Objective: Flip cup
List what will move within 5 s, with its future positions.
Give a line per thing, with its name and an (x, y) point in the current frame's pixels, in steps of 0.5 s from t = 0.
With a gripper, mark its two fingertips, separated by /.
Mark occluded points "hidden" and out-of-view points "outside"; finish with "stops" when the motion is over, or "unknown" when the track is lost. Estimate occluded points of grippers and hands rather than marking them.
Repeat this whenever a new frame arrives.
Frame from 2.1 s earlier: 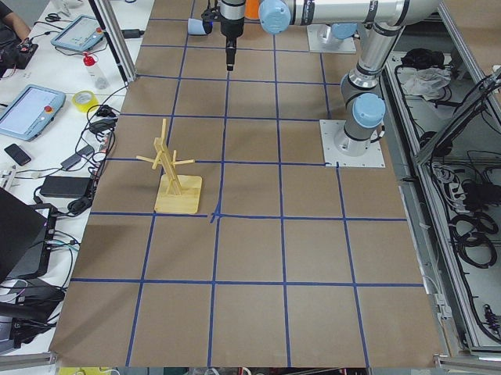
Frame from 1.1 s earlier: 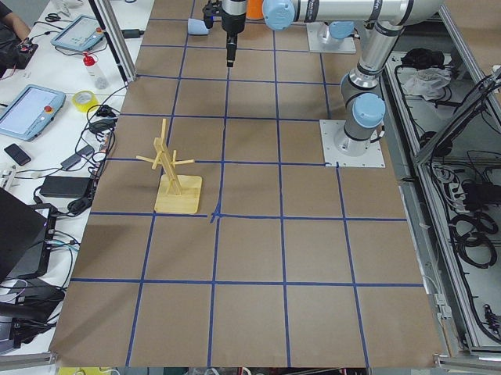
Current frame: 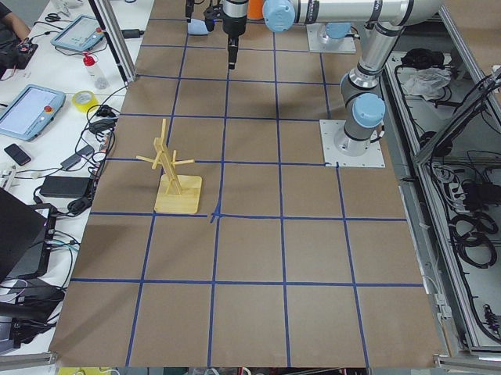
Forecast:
light blue cup: (199, 27) (199, 27) (199, 27) (199, 27) (199, 27) (198, 24) (199, 30) (201, 46) (207, 67) (212, 78) (217, 83)
robot's left gripper: (232, 70)/(232, 54) (232, 70)/(232, 54) (232, 71)/(232, 55) (232, 72)/(233, 57) (232, 72)/(232, 57) (233, 73)/(233, 58) (231, 74)/(230, 59) (227, 80)/(227, 64) (228, 82)/(228, 66) stops
robot's right gripper: (190, 24)/(193, 14) (191, 28)/(194, 18) (192, 32)/(194, 23) (191, 35)/(193, 26) (192, 36)/(194, 28) (194, 33)/(195, 25) (191, 35)/(189, 26) (199, 55)/(191, 46) (214, 78)/(200, 72) (223, 89)/(207, 85) (226, 93)/(210, 89)

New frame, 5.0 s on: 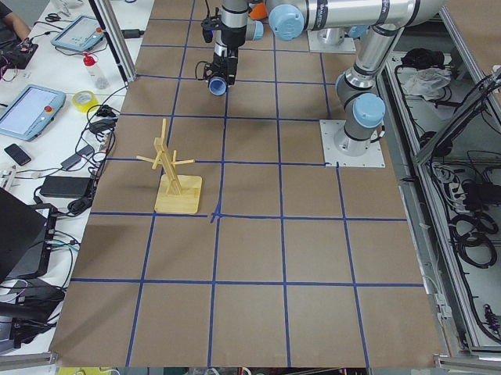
light blue cup: (217, 83) (217, 85) (217, 85) (217, 85) (217, 85) (217, 85) (217, 85) (217, 85) (216, 86) (215, 87) (210, 91)
robot's left gripper: (231, 82)/(231, 66) (234, 84)/(233, 68) (236, 87)/(235, 71) (239, 89)/(239, 73) (232, 95)/(231, 77) (218, 92)/(216, 72) (216, 86)/(212, 67) (217, 91)/(213, 73) (217, 92)/(213, 75) (215, 88)/(213, 78) (204, 83)/(204, 79)
robot's right gripper: (226, 93)/(210, 89) (226, 93)/(211, 89) (227, 92)/(209, 87) (223, 79)/(205, 73) (221, 48)/(203, 41) (219, 15)/(204, 6) (218, 2)/outside outside outside stops

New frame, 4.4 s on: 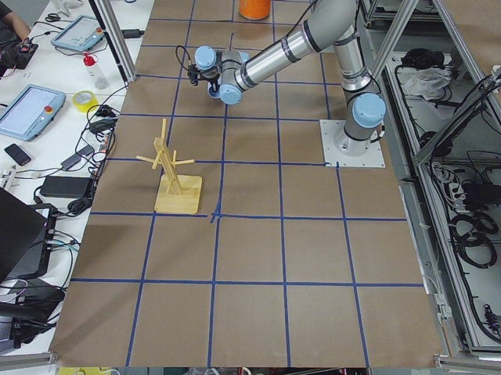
light blue cup: (216, 87) (211, 90) (205, 94) (197, 95) (186, 100) (178, 112) (181, 119) (188, 124) (193, 128) stops
robot's left gripper: (216, 88)/(214, 78) (206, 82)/(205, 77) (201, 89)/(201, 87) (191, 84)/(191, 84) (180, 88)/(181, 88) (175, 100)/(176, 100) (184, 112)/(184, 111) (187, 116)/(187, 115) (187, 117)/(188, 115) (189, 111)/(193, 98) (201, 85)/(203, 70)

